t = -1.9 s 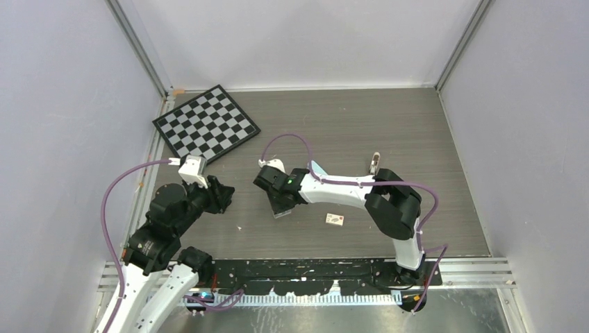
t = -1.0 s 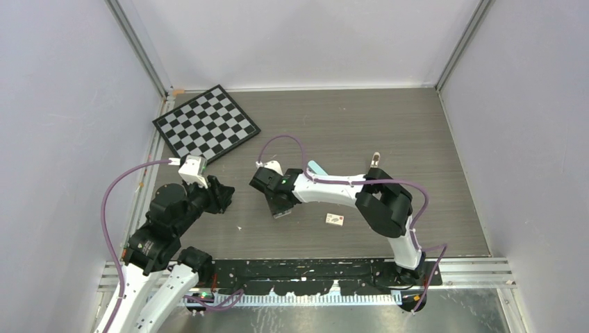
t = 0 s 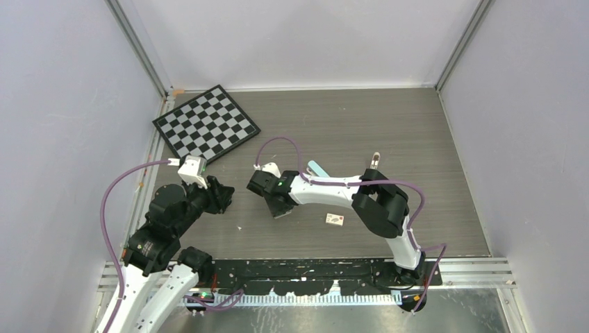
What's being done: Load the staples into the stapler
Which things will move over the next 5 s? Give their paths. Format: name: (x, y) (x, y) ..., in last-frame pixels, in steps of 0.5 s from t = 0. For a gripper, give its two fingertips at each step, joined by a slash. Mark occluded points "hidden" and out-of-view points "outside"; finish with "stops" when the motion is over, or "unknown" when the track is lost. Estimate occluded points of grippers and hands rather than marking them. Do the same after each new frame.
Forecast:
robot's right gripper: (278, 211)/(283, 209) (279, 211)/(282, 209) (278, 209)/(281, 208) (292, 190)/(296, 189) (355, 175)/(359, 176) (371, 171)/(375, 172) stops

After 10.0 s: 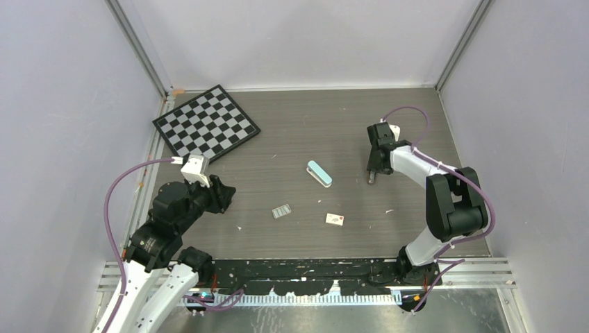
small beige stapler: (374, 168) (374, 168) (374, 168) (375, 168) (341, 176) (307, 185) hidden hidden hidden (298, 189) (298, 191)
robot's left gripper: (225, 186)/(234, 187) (225, 186)/(235, 188) (225, 186)/(236, 188) (228, 187)/(241, 189) (243, 187)/(261, 182) (257, 177)/(267, 169) (272, 180)/(277, 174) (284, 184)/(289, 180) (290, 182)/(294, 178) (291, 183)/(295, 179) (295, 186)/(298, 184)
robot's right gripper: (375, 170)/(382, 171) (372, 169)/(381, 171) (370, 173)/(377, 175) (372, 173)/(376, 174) (346, 168)/(351, 168) (303, 192)/(307, 190) (304, 197)/(307, 195) (303, 199)/(306, 196) (302, 200)/(309, 194) (307, 202)/(312, 199) (307, 201)/(310, 198)

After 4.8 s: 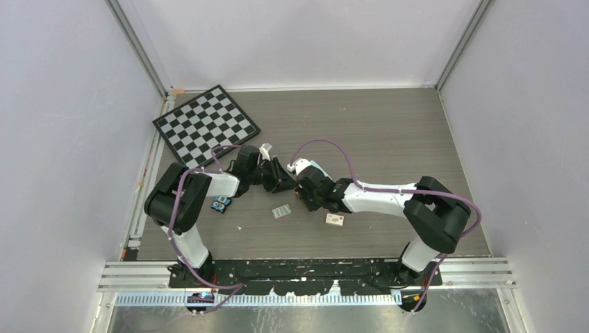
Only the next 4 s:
robot's left gripper: (294, 186)/(297, 183) (296, 186)/(300, 184) (296, 189)/(300, 187) (294, 191)/(299, 190) (294, 191)/(299, 190) (295, 192)/(299, 191) (293, 185)/(299, 184) (265, 171)/(286, 172) (228, 174)/(253, 180)
robot's right gripper: (307, 201)/(310, 199) (310, 199)/(315, 195) (306, 190)/(312, 188) (306, 196)/(311, 194) (306, 197)/(310, 195) (305, 195)/(309, 194) (307, 194)/(314, 192) (304, 184)/(330, 178) (346, 166)/(376, 169)

